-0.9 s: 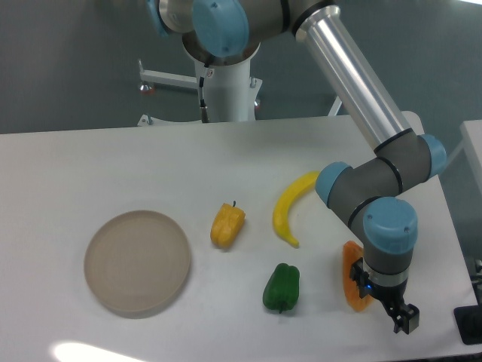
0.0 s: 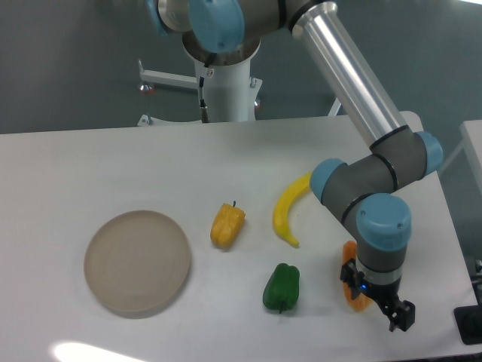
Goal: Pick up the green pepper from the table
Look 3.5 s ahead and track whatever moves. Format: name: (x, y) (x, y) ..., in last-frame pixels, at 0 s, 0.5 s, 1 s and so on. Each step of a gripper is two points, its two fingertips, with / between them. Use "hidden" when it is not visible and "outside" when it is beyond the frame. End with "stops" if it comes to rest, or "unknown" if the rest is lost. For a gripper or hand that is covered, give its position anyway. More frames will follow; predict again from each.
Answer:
green pepper: (282, 287) (282, 287) (282, 287) (282, 287) (282, 287) (282, 287) (288, 291) (314, 281)
gripper: (394, 327)/(358, 297) (361, 292)/(317, 275) (327, 274)/(285, 259) (314, 274)/(274, 260) (311, 285)/(271, 271) (304, 290)/(270, 278) (295, 290)/(282, 285) (320, 283)/(306, 277)

